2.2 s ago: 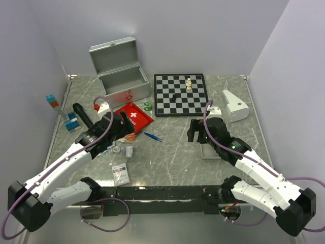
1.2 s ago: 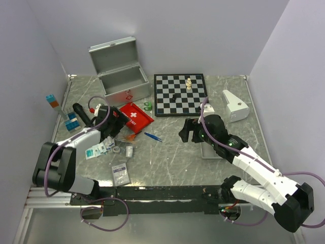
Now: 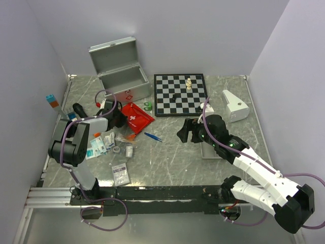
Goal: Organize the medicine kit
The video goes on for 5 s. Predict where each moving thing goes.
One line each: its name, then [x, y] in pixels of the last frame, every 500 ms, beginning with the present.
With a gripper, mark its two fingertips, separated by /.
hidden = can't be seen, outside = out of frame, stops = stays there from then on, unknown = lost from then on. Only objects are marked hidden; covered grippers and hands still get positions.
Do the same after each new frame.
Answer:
red first aid pouch: [135, 117] [137, 116] [151, 122] [158, 129] [160, 130] [180, 123] [183, 127] [184, 131] [181, 131] [175, 131] [172, 132]
robot's left gripper: [128, 120]/[128, 120] [129, 113]/[129, 113] [142, 121]/[142, 121] [149, 128]/[149, 128] [150, 128]/[150, 128] [145, 124]/[155, 122] [167, 129]/[179, 129] [169, 130]/[183, 131] [167, 132]/[181, 131] [166, 131]/[173, 130] [171, 130]/[171, 130]
robot's right gripper: [178, 133]/[191, 132] [176, 132]/[190, 130] [172, 128]/[183, 125] [169, 127]/[174, 125] [173, 128]/[173, 128] [187, 122]/[187, 122] [189, 127]/[189, 127] [188, 128]/[188, 128] [184, 126]/[184, 126] [181, 128]/[181, 128] [174, 130]/[178, 128]

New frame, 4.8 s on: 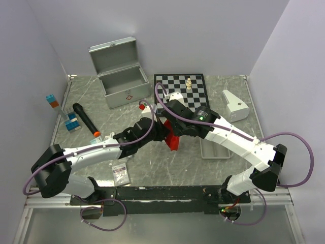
red first aid pouch: [172, 131] [172, 133] [174, 132] [176, 132] [180, 132] [187, 135] [190, 138] [189, 138] [188, 138] [185, 136] [182, 132]
blue tweezers: hidden hidden hidden [153, 137] [153, 137] [153, 137] [153, 137] [153, 137] [152, 138] [155, 134] [161, 129]
robot's left gripper: [170, 130]/[170, 130] [171, 130]/[171, 130] [169, 132]/[169, 132] [160, 131]/[167, 130] [150, 130]/[161, 128] [129, 143]/[144, 137] [146, 136]/[160, 130] [146, 139]/[157, 132] [148, 138]/[151, 136] [152, 135]/[152, 135] [161, 126]/[161, 126]
robot's right gripper: [177, 129]/[179, 128] [170, 131]/[177, 128] [172, 130]/[172, 130] [180, 129]/[180, 129] [184, 127]/[184, 127] [189, 131]/[189, 131] [194, 133]/[194, 133] [193, 133]/[193, 133] [193, 134]/[193, 134] [192, 134]/[192, 134] [186, 129]/[186, 129]

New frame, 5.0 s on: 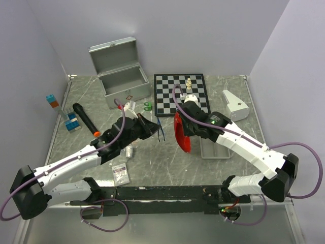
red first aid pouch: [182, 132] [175, 131] [176, 132] [178, 132] [179, 128] [180, 129] [179, 133] [183, 131] [185, 135] [187, 138] [187, 139]
blue tweezers: [160, 129] [174, 129] [174, 130] [175, 129] [177, 128] hidden [180, 132] hidden hidden hidden [185, 141]
robot's left gripper: [160, 126]/[160, 126] [172, 125]/[172, 125] [173, 126]/[173, 126] [175, 125]/[175, 125] [176, 129]/[176, 129] [178, 127]/[178, 127] [178, 123]/[178, 123] [171, 125]/[184, 123] [134, 131]/[147, 126] [122, 147]/[138, 140] [125, 153]/[138, 149]
robot's right gripper: [187, 129]/[187, 129] [180, 127]/[180, 127] [180, 128]/[180, 128] [181, 128]/[181, 128] [183, 124]/[183, 124] [183, 126]/[183, 126] [185, 130]/[185, 130] [188, 129]/[188, 129] [191, 131]/[191, 131] [190, 135]/[190, 135] [191, 137]/[191, 137]

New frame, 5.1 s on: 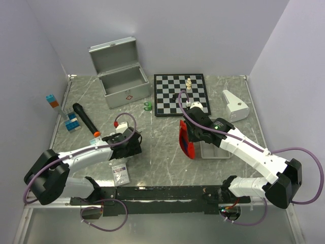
red first aid pouch: [187, 139] [187, 139] [186, 139] [183, 136] [181, 135] [183, 135] [184, 134] [185, 136] stops
white gauze roll: hidden hidden [149, 137] [168, 129] [180, 128] [178, 129] hidden [183, 140] stops
robot's left gripper: [126, 153]/[138, 150] [133, 150]/[136, 149] [149, 138]/[151, 138] [175, 129]/[177, 129] [180, 129]/[181, 129] [177, 133]/[179, 133] [175, 131]/[185, 130] [127, 128]/[141, 120] [117, 144]/[129, 132] [121, 146]/[131, 137] [129, 139]/[129, 139]
robot's right gripper: [191, 136]/[191, 136] [191, 136]/[191, 136] [190, 136]/[190, 136] [188, 132]/[188, 132] [185, 132]/[185, 132] [186, 131]/[186, 131] [188, 129]/[188, 129] [190, 134]/[190, 134] stops

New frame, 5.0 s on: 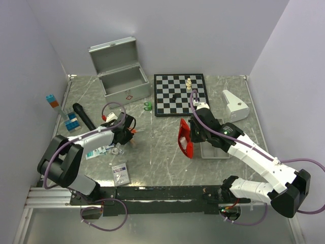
white gauze roll: [183, 142] [183, 142] [183, 143] [182, 142] [182, 142] [182, 143] [182, 144] [182, 145] [182, 146] [183, 147] [184, 149]
bag of cotton swabs: [129, 139] [148, 134] [156, 137] [156, 139] [145, 151] stops
robot's left gripper: [129, 139]/[129, 139] [145, 134]/[145, 134] [155, 136]/[155, 136] [154, 138]/[154, 138] [137, 149]/[148, 146] [114, 145]/[126, 136] [120, 137]/[130, 131] [125, 132]/[131, 128] [125, 128]/[129, 126] [124, 129]/[130, 125] [120, 133]/[126, 130]

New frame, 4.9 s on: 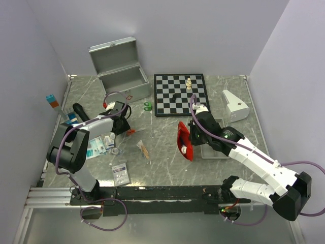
orange-handled scissors: [135, 131] [135, 131] [134, 131] [134, 132] [134, 132] [133, 134] [133, 135] [133, 135] [132, 135] [132, 137] [132, 138]
robot's left gripper: [120, 132]/[126, 130] [120, 132]/[127, 129] [121, 133]/[127, 130] [123, 132]/[128, 130] [124, 132]/[126, 131] [126, 131]/[126, 131] [127, 127]/[128, 127] [123, 133]/[133, 129] [124, 134]/[130, 132] [127, 131]/[128, 131] [128, 130]/[129, 129]

